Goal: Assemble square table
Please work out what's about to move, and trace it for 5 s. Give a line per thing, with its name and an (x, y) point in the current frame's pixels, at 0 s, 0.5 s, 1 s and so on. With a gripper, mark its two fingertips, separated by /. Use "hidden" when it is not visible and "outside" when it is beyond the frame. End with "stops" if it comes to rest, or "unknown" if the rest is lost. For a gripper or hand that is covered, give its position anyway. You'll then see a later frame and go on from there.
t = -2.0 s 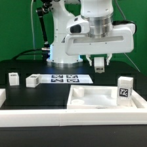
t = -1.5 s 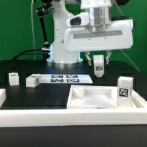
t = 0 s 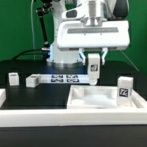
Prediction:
white table leg with tags: (94, 69) (89, 72) (84, 75) (83, 76) (82, 76) (81, 78) (79, 81) (78, 83) (80, 84) stops
gripper: (89, 64)/(99, 64) (84, 66)/(95, 66) (76, 72)/(87, 72) (77, 71)/(88, 71) (75, 71)/(87, 71) (75, 73)/(87, 73) (72, 75)/(85, 76) (71, 79)/(84, 79) (73, 79)/(86, 79) (73, 79)/(86, 79) (72, 78)/(85, 79)

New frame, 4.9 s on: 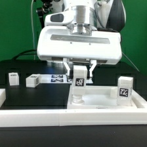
white table leg with tags: (79, 83) (80, 87) (79, 88) (77, 88) stops
white square tabletop: (100, 99) (100, 99) (98, 98) (97, 98) stops
gripper: (73, 78)/(85, 79) (74, 83)/(86, 84) (73, 85)/(85, 86) (73, 86)/(85, 87) (65, 86)/(92, 88) (63, 78)/(90, 79) (65, 81)/(92, 81) (67, 84)/(93, 82) (64, 82)/(91, 80) (68, 82)/(86, 81) (71, 82)/(83, 81)

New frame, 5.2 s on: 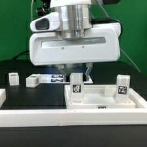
white table leg with tags: (77, 88) (82, 89) (85, 89) (85, 89) (85, 89) (84, 89) (84, 89) (84, 89) (84, 89) stops
gripper: (70, 82)/(83, 81) (76, 81)/(86, 82) (80, 81)/(86, 83) (81, 81)/(86, 84) (79, 80)/(95, 85) (75, 82)/(100, 84) (73, 83)/(101, 82) (70, 85)/(97, 82) (78, 84)/(90, 83) (76, 84)/(88, 84) (76, 83)/(85, 85)

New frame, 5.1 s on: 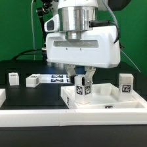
gripper: (75, 83)/(84, 85) (77, 83)/(82, 86) (78, 83)/(82, 86) (75, 83)/(90, 87) (72, 83)/(96, 85) (70, 84)/(98, 84) (68, 85)/(96, 84) (76, 85)/(89, 84) (75, 85)/(88, 85) (78, 84)/(88, 85) (80, 84)/(86, 86)

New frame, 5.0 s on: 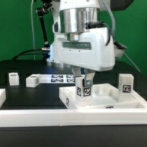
white square tabletop: (96, 98) (97, 98) (97, 98) (97, 98) (97, 98) (97, 98) (97, 98) (97, 98) (97, 98) (102, 99) (105, 100)
gripper: (80, 84)/(86, 86) (83, 84)/(84, 87) (84, 84)/(84, 87) (80, 83)/(89, 88) (76, 83)/(95, 86) (73, 84)/(98, 85) (72, 85)/(100, 85) (76, 85)/(94, 84) (78, 84)/(90, 85) (79, 84)/(89, 85) (82, 83)/(87, 85)

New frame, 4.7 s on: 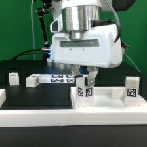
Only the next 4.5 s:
gripper: (80, 84)/(88, 85) (83, 83)/(87, 86) (85, 83)/(84, 86) (85, 83)/(84, 86) (82, 82)/(92, 87) (81, 82)/(95, 86) (88, 78)/(103, 82) (92, 79)/(104, 84) (92, 80)/(104, 84) (96, 81)/(104, 87)

